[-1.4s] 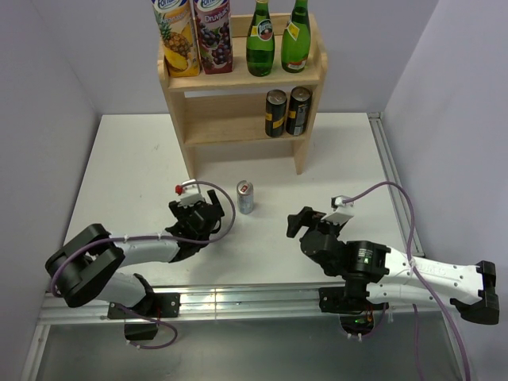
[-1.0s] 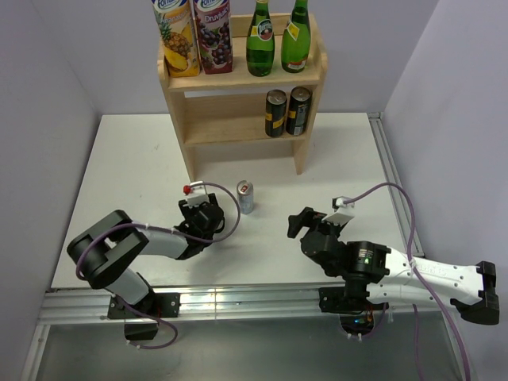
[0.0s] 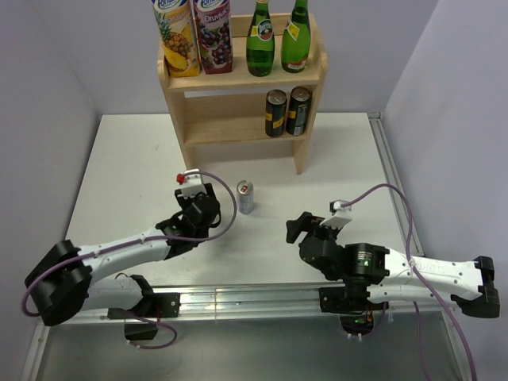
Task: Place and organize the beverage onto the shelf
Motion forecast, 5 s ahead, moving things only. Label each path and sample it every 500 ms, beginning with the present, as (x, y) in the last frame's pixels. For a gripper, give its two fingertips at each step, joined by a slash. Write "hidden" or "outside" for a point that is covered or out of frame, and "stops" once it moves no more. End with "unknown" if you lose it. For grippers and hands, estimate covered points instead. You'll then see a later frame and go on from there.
robot's left gripper: (194, 195)/(210, 192) (194, 153)/(212, 150) (193, 134)/(210, 132) (192, 126)/(209, 123) (190, 122)/(207, 119) (191, 124)/(219, 120) (176, 138)/(205, 131) (202, 207)/(230, 207) (231, 214)/(257, 218) (236, 199)/(261, 202) (242, 194)/(256, 195)
robot's right gripper: (288, 222)/(311, 226) (287, 225)/(309, 229) (291, 225)/(313, 229) (292, 226)/(315, 231) (292, 227)/(314, 231) (293, 229)/(315, 234) (291, 232)/(313, 237) (289, 236)/(311, 240) (292, 237)/(314, 241) stops

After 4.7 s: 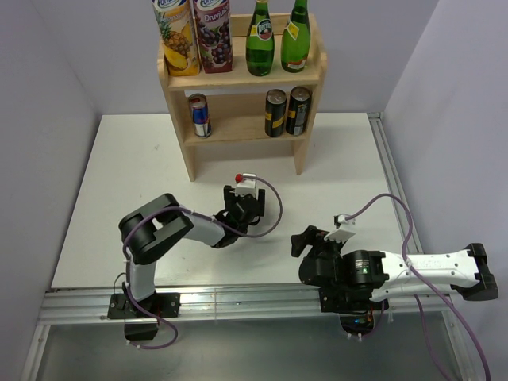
robot's left gripper: (238, 195)/(259, 197) (237, 194)/(252, 196) (228, 142)/(245, 142) (220, 127)/(237, 127) (214, 120)/(231, 119) (213, 118)/(230, 117) (211, 119)/(234, 117) (211, 126)/(234, 124) (212, 134)/(235, 131) (208, 179)/(233, 179) (189, 213)/(218, 212)
robot's right gripper: (293, 237)/(315, 241) (293, 237)/(315, 241) (293, 236)/(315, 240) (294, 236)/(315, 241) (294, 236)/(315, 241) (294, 237)/(315, 241) (294, 237)/(315, 241) (294, 237)/(315, 241) (294, 236)/(315, 241) (293, 236)/(314, 241) (285, 210)/(309, 209)

